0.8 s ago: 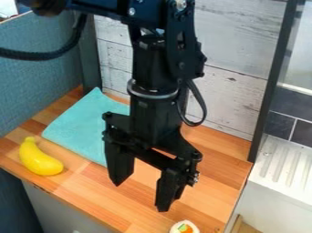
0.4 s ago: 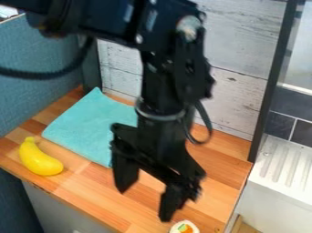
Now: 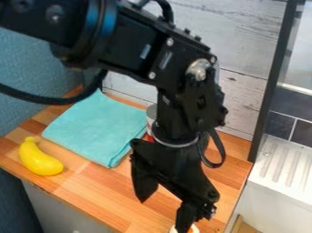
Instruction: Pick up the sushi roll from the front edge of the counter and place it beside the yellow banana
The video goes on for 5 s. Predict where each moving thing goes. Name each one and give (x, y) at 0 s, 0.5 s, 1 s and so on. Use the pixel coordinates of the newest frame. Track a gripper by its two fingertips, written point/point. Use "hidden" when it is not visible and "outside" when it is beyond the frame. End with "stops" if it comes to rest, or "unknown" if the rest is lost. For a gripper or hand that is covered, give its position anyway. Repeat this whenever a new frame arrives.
sushi roll: (184, 231) (184, 231) (184, 231) (185, 231) (190, 231) (169, 212) (88, 184) (86, 180) (84, 176) stops
black robot gripper: (142, 202)/(181, 231) (156, 211)/(195, 231) (165, 219)/(204, 231) (168, 228)/(206, 231) (173, 231)/(195, 231) (156, 217)/(178, 227) (73, 189)/(97, 197) (71, 185)/(94, 191) (69, 181)/(91, 186) (65, 178)/(90, 180) (56, 178)/(92, 178)

